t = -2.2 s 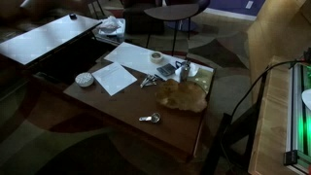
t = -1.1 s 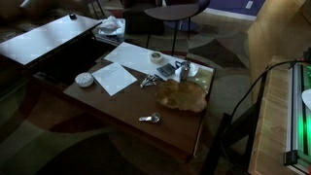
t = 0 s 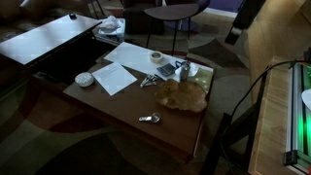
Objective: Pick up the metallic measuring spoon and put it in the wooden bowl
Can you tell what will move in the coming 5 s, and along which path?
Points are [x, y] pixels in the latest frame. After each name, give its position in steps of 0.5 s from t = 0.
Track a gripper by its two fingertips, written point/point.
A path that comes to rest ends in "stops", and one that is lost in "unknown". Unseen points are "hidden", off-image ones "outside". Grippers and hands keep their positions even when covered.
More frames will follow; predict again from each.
gripper: [235, 28]/[229, 44] [228, 84]/[220, 105] [219, 93]/[210, 113] [206, 92]/[190, 109] [188, 109]/[169, 121] [186, 119]/[168, 130] [170, 120]/[152, 125] [168, 109]/[153, 113] [168, 114]/[152, 118] [168, 114]/[156, 118] [164, 117]/[159, 118]

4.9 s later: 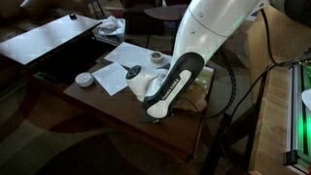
metal measuring spoon: [151, 118] [144, 119] [128, 112] [131, 88] [150, 78] [162, 86] [167, 86] [174, 83] [177, 87] [179, 89] [180, 91]
gripper: [165, 116]/[159, 118] [154, 118]/[154, 118] [141, 113]/[140, 113] [140, 90]/[140, 90] [162, 79]/[162, 79] [173, 89]/[173, 89] [175, 89]/[174, 89] [183, 82]/[182, 82] [187, 87]/[186, 87] [188, 88]/[188, 88] [188, 91]/[188, 91]

